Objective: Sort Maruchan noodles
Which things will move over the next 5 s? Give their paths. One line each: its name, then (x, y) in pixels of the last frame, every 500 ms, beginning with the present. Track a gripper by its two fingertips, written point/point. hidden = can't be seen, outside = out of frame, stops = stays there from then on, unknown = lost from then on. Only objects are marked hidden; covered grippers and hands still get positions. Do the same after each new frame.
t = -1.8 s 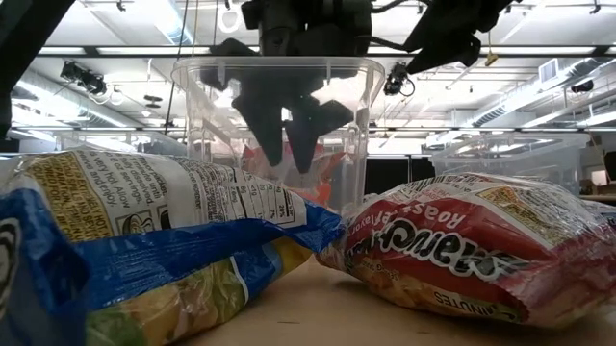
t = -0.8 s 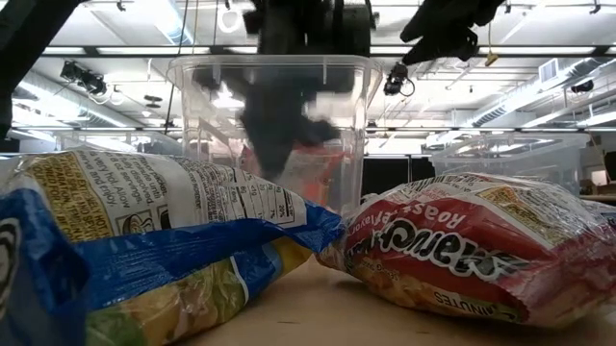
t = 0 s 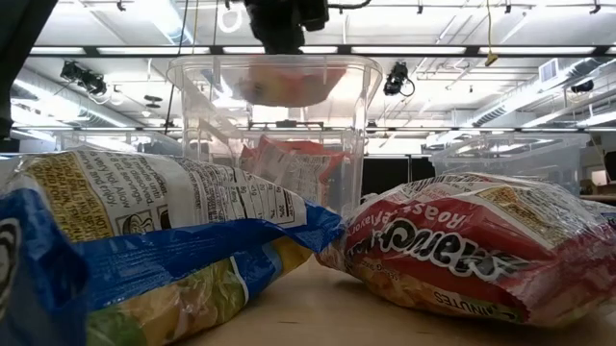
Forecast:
clear plastic bin: (274, 147) (274, 147) (274, 147) (274, 147) (274, 147) (274, 147) (274, 147) (289, 146) (331, 143) (347, 142) (347, 143)
orange ramen packet: (291, 181) (291, 181) (290, 180) (289, 180) (289, 180) (289, 180) (289, 180) (292, 180) (302, 181) (310, 182) (310, 182)
orange ramen packet: (290, 85) (332, 40) (331, 87) (327, 140) (324, 176) (324, 176) (325, 176) (339, 175) (372, 170) (361, 164) (326, 167)
robot's left gripper: (295, 56)/(295, 56) (344, 8)/(344, 8) (360, 12)/(361, 8) (302, 46)/(304, 35) (305, 128)/(297, 116) (316, 141)/(307, 129) (326, 143)/(320, 133) (333, 170)/(328, 164) (363, 155)/(360, 148) (335, 118)/(335, 118) (292, 148)/(292, 147)
robot's right gripper: outside (367, 42)/(354, 15) (354, 11)/(354, 9) (366, 2)/(366, 1) (401, 6)/(401, 6) (450, 45)/(450, 45) (465, 48)/(464, 49) (464, 50)/(463, 51) (465, 50)/(464, 51) (457, 56)/(456, 57) (438, 67)/(438, 67)

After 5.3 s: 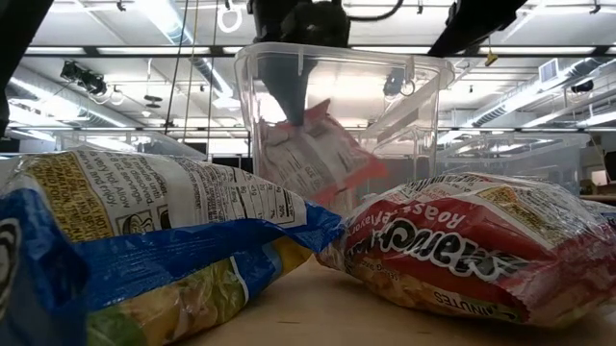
orange ramen packet: (320, 157) (332, 165) (333, 170) (334, 174) (335, 179) stops
robot's left gripper: (294, 124)/(295, 124) (310, 130)/(313, 130) (317, 126)/(327, 121) (296, 53)/(307, 42) (279, 66)/(292, 59) (264, 100)/(277, 96) (269, 150)/(280, 146) (244, 187)/(250, 188) (229, 212)/(234, 214) (242, 218)/(243, 218) (271, 130)/(271, 129)
robot's right gripper: (429, 60)/(428, 61) (430, 65)/(428, 68) outside outside outside outside (445, 9)/(445, 11) (424, 31)/(424, 37) (402, 51)/(404, 58) (397, 37)/(400, 44) (398, 8)/(399, 16)

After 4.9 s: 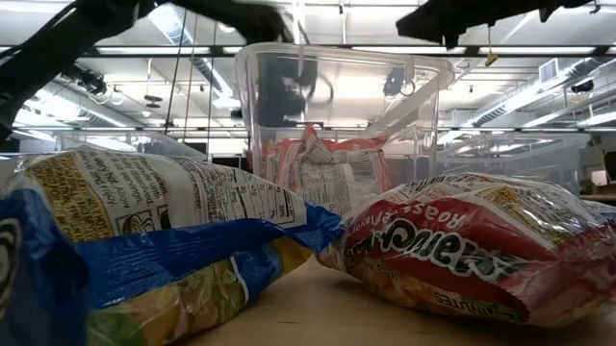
robot's left gripper: (263, 153)/(263, 153) (306, 21)/(306, 20) outside outside outside outside outside outside outside outside outside
robot's right gripper: (396, 23)/(398, 31) outside outside outside outside outside outside outside outside outside outside

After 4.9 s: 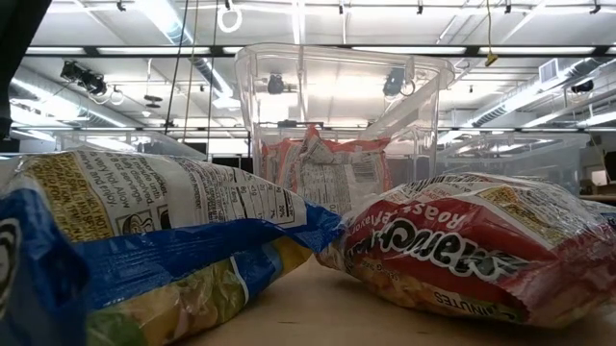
orange chicken ramen packet: hidden hidden hidden hidden (348, 122) (342, 154) stops
robot's left gripper: outside outside outside outside outside outside (300, 33)/(319, 17) (311, 112)/(331, 101) (301, 176)/(324, 163) (296, 209)/(322, 199) (303, 218)/(327, 203)
robot's right gripper: outside outside outside outside/(359, 6) (334, 91)/(335, 104) outside/(348, 19) outside (457, 4)/(448, 28) (444, 65)/(445, 83) (424, 74)/(429, 91) (419, 84)/(426, 101)

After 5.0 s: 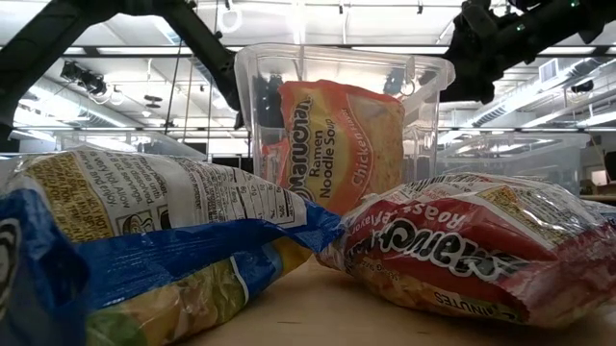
robot's left gripper: (303, 218)/(327, 203) (309, 215)/(321, 203) (316, 193)/(316, 192) (265, 77)/(265, 77) (153, 78)/(153, 78) (162, 149)/(162, 149) (156, 171)/(156, 171) (162, 158)/(162, 158) (149, 172)/(149, 172) (145, 171)/(145, 170) (147, 166)/(147, 166)
robot's right gripper: (419, 84)/(426, 101) (419, 87)/(426, 103) (416, 80)/(422, 97) (418, 74)/(418, 90) (411, 78)/(414, 90) (402, 89)/(407, 103) (401, 82)/(407, 102) (397, 77)/(404, 96) (398, 75)/(403, 95) (398, 73)/(404, 95) (397, 79)/(402, 97)

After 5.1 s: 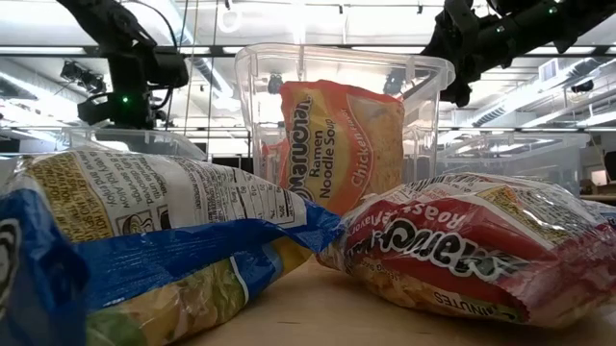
robot's left gripper: (143, 166)/(143, 166) (126, 165)/(126, 164) (136, 167)/(142, 161) (140, 179)/(149, 173) (151, 168)/(151, 168) (161, 165)/(161, 165) (164, 169)/(165, 169) (163, 181)/(163, 181) (165, 178)/(173, 175) (164, 174)/(178, 170) (168, 163)/(182, 158)

